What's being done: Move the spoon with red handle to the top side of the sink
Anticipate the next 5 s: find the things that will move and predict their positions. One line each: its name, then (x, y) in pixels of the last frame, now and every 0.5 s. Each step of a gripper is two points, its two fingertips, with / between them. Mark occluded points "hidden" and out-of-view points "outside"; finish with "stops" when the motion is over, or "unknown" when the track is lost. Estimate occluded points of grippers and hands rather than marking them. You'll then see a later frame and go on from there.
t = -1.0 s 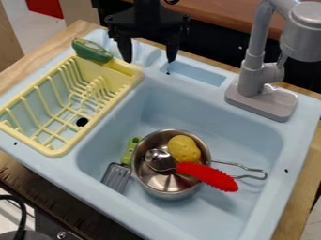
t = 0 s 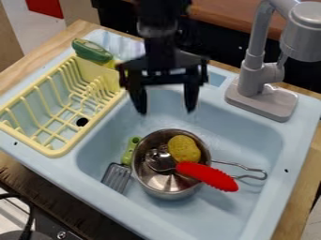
red-handled spoon: (193, 171) (193, 171) (193, 171) (193, 171) (191, 170) (188, 169) (185, 170) (180, 173) (173, 174) (168, 148) (161, 110)
steel saucepan: (176, 164) (176, 164) (176, 164) (176, 164) (176, 163) (176, 160) (176, 156) stops
yellow toy potato: (184, 150) (184, 150) (184, 150) (184, 150) (182, 148) (179, 146) (175, 145) (177, 143) (183, 143) (185, 141) (185, 140)
black robot gripper: (142, 113)/(190, 111) (151, 134)/(198, 130) (152, 143)/(199, 140) (152, 151)/(196, 146) (153, 156)/(196, 151) (155, 161)/(197, 158) (165, 165)/(188, 162) (165, 159)/(177, 158) (162, 151)/(172, 151) (156, 128)/(166, 128) (149, 95)/(159, 94)

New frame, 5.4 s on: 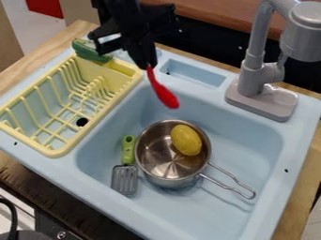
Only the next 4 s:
red-handled spoon: (156, 80) (182, 72) (198, 70) (198, 73) (192, 75) (189, 76) stops
black robot gripper: (144, 69)/(153, 67) (171, 59)/(180, 57) (187, 55)/(196, 54) (188, 61)/(197, 59) (184, 66)/(193, 64) (171, 68)/(199, 60) (155, 68)/(195, 58) (128, 71)/(171, 64) (96, 78)/(143, 76)

